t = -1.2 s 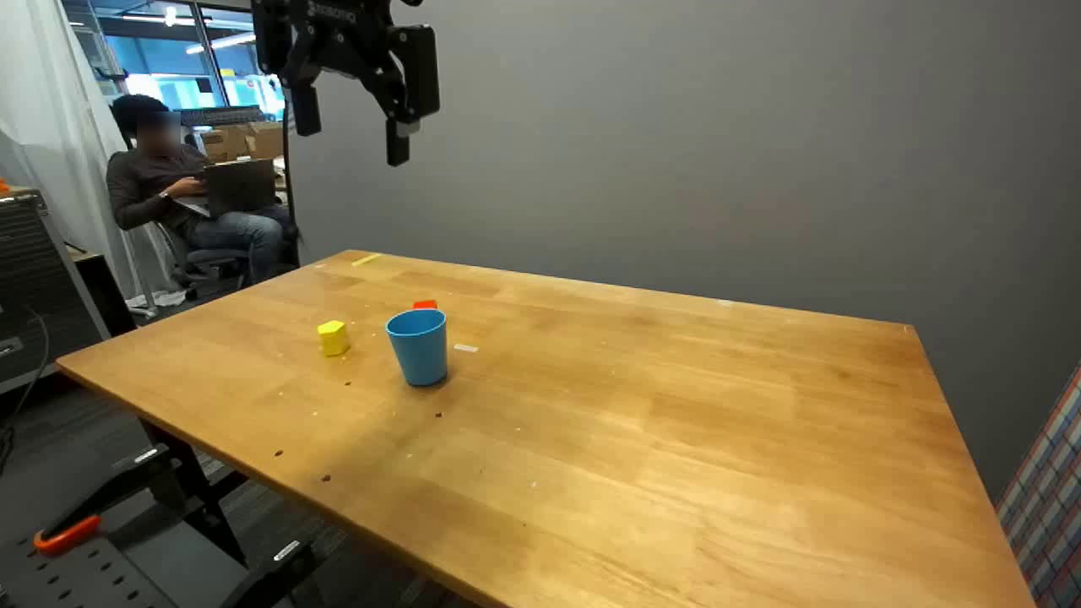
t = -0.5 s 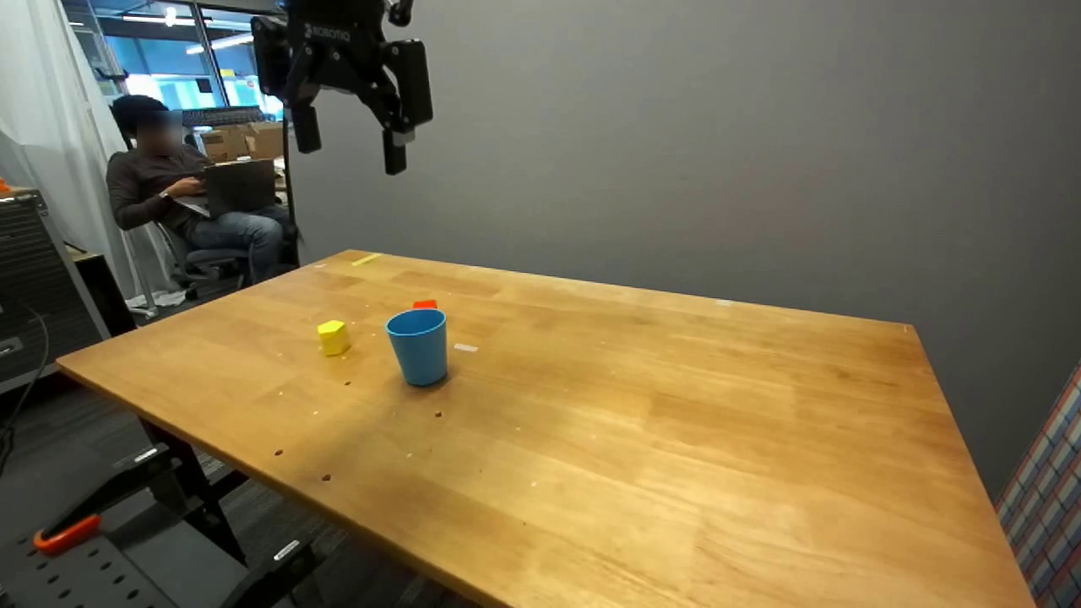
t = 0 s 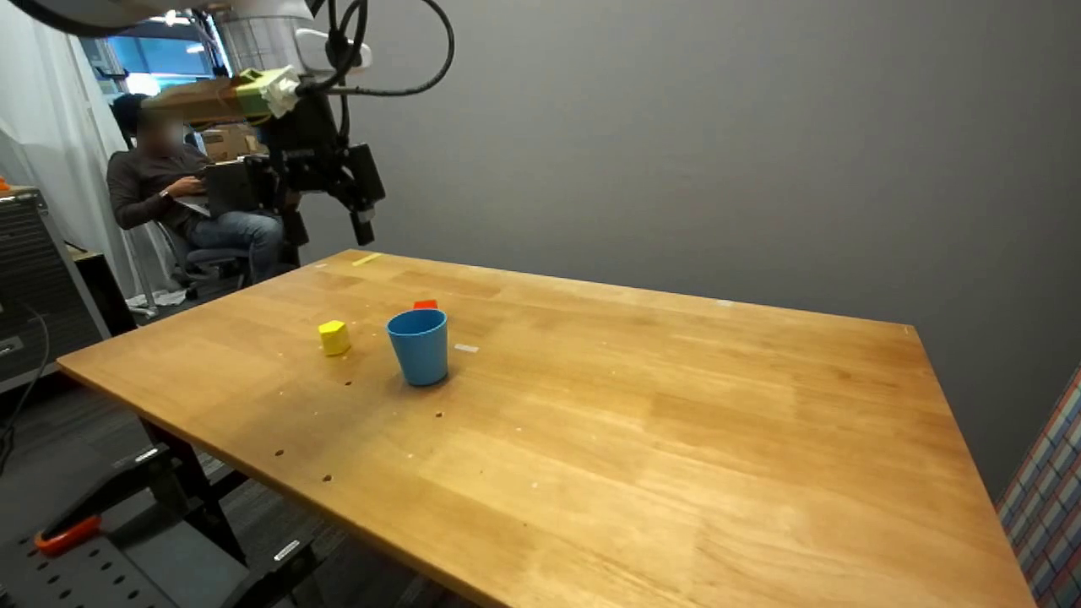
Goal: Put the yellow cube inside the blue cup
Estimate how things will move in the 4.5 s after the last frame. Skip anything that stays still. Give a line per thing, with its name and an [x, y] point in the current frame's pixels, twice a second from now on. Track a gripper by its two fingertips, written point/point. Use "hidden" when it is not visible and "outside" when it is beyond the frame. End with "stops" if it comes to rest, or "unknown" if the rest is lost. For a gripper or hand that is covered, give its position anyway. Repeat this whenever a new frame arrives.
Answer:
yellow block: [334, 338] [334, 338] [334, 338] [334, 338] [333, 338] [330, 338] [359, 319] [440, 266] [426, 305] [409, 309]
gripper: [365, 243]/[303, 246] [361, 305]/[305, 314] [349, 336]/[294, 345] [358, 342]/[303, 352] [355, 342]/[301, 353] [341, 343]/[308, 352] [372, 328]/[348, 336] [462, 269]/[439, 279] [441, 317]/[417, 323] [424, 312]/[396, 319]

